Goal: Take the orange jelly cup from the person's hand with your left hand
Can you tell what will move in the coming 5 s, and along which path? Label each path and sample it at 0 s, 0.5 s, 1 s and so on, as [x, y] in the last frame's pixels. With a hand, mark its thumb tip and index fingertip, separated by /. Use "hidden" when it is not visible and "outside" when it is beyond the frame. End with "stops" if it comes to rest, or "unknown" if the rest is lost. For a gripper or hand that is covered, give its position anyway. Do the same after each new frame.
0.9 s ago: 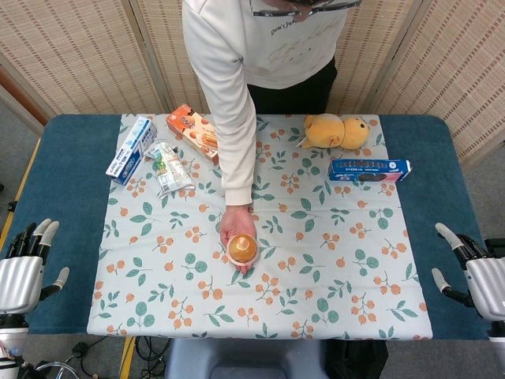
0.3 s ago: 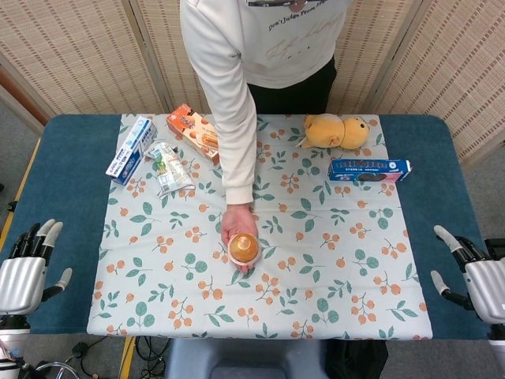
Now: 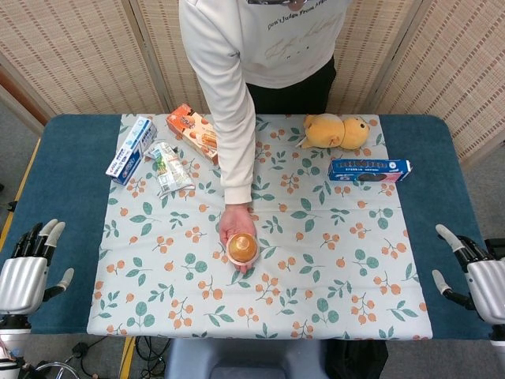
orange jelly cup: [242, 249] [242, 249] [241, 249] [241, 249] [241, 249] [243, 247] [244, 245] [227, 234] [191, 235] [182, 242] [182, 242]
left robot hand: [71, 269]/[63, 223] [115, 261]/[123, 215] [177, 266]/[204, 231] [214, 264]/[244, 233] [226, 260]/[252, 235] [235, 258]/[257, 237] [239, 256]/[259, 239] [220, 246]/[239, 225] [185, 247]/[202, 224] [176, 254]/[194, 233] [169, 251]/[188, 220]
right robot hand: [435, 272]/[438, 226] [438, 268]/[441, 222] [440, 268]/[444, 223] [443, 270]/[447, 224] [446, 272]/[450, 226] [449, 272]/[454, 227] [451, 272]/[456, 227] [450, 271]/[456, 225] [445, 269]/[449, 224] stops
person's hand: [223, 242]/[237, 268] [223, 242]/[237, 268] [223, 242]/[236, 268] [223, 242]/[236, 268] [222, 242]/[236, 268] [222, 240]/[237, 265] [222, 237]/[239, 263] [220, 236]/[237, 262] [219, 239]/[232, 262] [221, 237]/[233, 258] [220, 233]/[232, 255]

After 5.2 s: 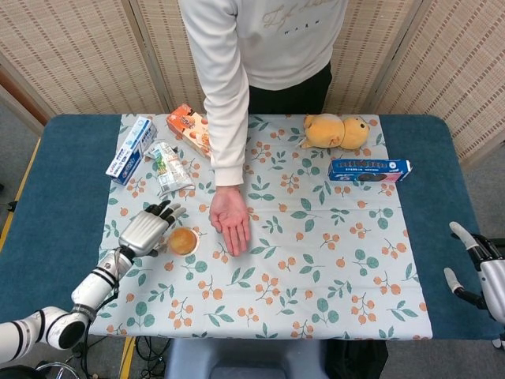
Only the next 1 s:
left robot hand: [165, 246]/[185, 209] [125, 252]/[133, 211] [85, 257]/[80, 213]
person's hand: [219, 231]/[231, 254] [219, 221]/[232, 242] [219, 210]/[232, 231]

